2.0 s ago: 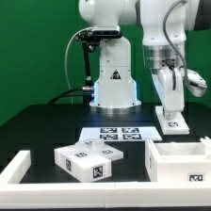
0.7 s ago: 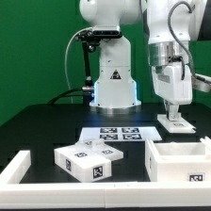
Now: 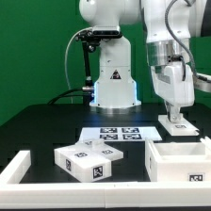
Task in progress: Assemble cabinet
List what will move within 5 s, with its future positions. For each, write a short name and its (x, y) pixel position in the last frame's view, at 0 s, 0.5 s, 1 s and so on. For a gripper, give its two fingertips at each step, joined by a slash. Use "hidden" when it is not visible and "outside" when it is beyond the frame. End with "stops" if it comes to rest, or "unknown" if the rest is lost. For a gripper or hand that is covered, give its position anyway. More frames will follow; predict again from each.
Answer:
white cabinet door with handle: (178, 125) (180, 128) (183, 130) (183, 129) (180, 130) (181, 131) (184, 133) (187, 136) (192, 140) (195, 143) (198, 146)
gripper: (174, 120)/(175, 120) (174, 124)/(175, 124) (180, 124)/(181, 125) (178, 122)/(179, 123) (174, 125)/(175, 126) (177, 125)/(178, 126) (180, 127)/(181, 128) (180, 127)/(181, 128) (187, 133)/(188, 134) (187, 133)/(188, 134) (194, 140)/(195, 141)

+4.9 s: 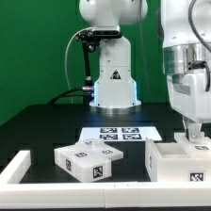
white cabinet door with handle: (198, 145) (198, 147) (201, 149) stops
gripper: (193, 139)/(194, 140) (194, 140)/(195, 141) (197, 143)/(198, 144) (197, 144)/(198, 144) (192, 134)/(202, 140) (189, 126)/(203, 134) (189, 127)/(203, 135) (165, 124)/(188, 128) (155, 125)/(176, 128) (132, 125)/(155, 128) (108, 129)/(135, 132)

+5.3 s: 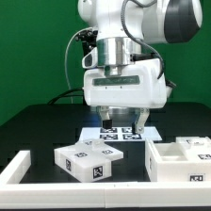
white cabinet door with handle: (100, 149) (100, 149) (100, 149) (100, 149) (100, 149) (106, 145) (134, 130) (145, 130) (155, 130) (154, 129) (156, 130)
gripper: (109, 129)/(136, 132) (87, 129)/(110, 132) (85, 131)/(105, 135) (92, 140)/(109, 147) (96, 142)/(104, 146) (104, 138)/(105, 139) (130, 124)/(131, 124) (144, 121)/(145, 122) (154, 121)/(155, 122) (153, 119)/(154, 120) (157, 120)/(158, 121)

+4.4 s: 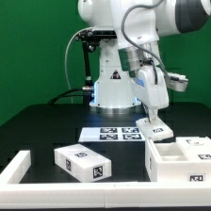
white cabinet door with handle: (154, 129) (156, 130) (157, 131) (154, 131) (156, 131) (156, 131) (155, 129) (159, 132) (158, 135) (159, 138) (164, 145)
gripper: (153, 120)/(154, 121) (156, 120)/(156, 120) (157, 122)/(158, 123) (153, 122)/(154, 123) (154, 121)/(154, 122) (155, 121)/(156, 122) (153, 120)/(154, 121) (157, 124)/(158, 125) (157, 124)/(158, 125) (158, 131)/(159, 132) (162, 135)/(163, 136)

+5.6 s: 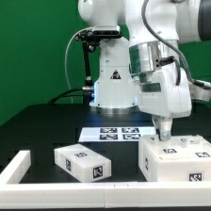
white cabinet door with handle: (164, 147) (168, 149) stops
gripper: (164, 138)/(165, 139) (168, 141)/(169, 141) (171, 141)/(172, 142) (169, 141)/(174, 143) (170, 124)/(181, 128) (169, 124)/(181, 129) (167, 121)/(194, 122) (160, 123)/(199, 121) (154, 124)/(198, 120) (151, 129)/(193, 127) (145, 133)/(185, 132)

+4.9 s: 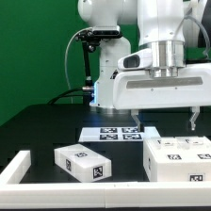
white cabinet door with handle: (199, 150) (199, 150) (199, 150) (199, 150) (199, 150) (194, 141) (190, 133) (192, 131) (205, 132) (206, 136) (204, 135)
white cabinet door with handle: (169, 150) (169, 150) (169, 150) (169, 150) (169, 150) (165, 141) (160, 134) (162, 131) (174, 132) (176, 136) (173, 135)
white cabinet body: (183, 162) (183, 162) (184, 162) (184, 162) (184, 162) (180, 153) (176, 143) (177, 136) (186, 137) (188, 140) (186, 139)
gripper: (146, 132)/(187, 130) (149, 141)/(189, 141) (154, 153)/(194, 154) (161, 154)/(189, 154) (169, 154)/(180, 154) (171, 121)/(182, 122) (165, 111)/(176, 111) (164, 97)/(176, 97) (176, 99)/(187, 99) (176, 101)/(187, 101) (174, 98)/(185, 98)

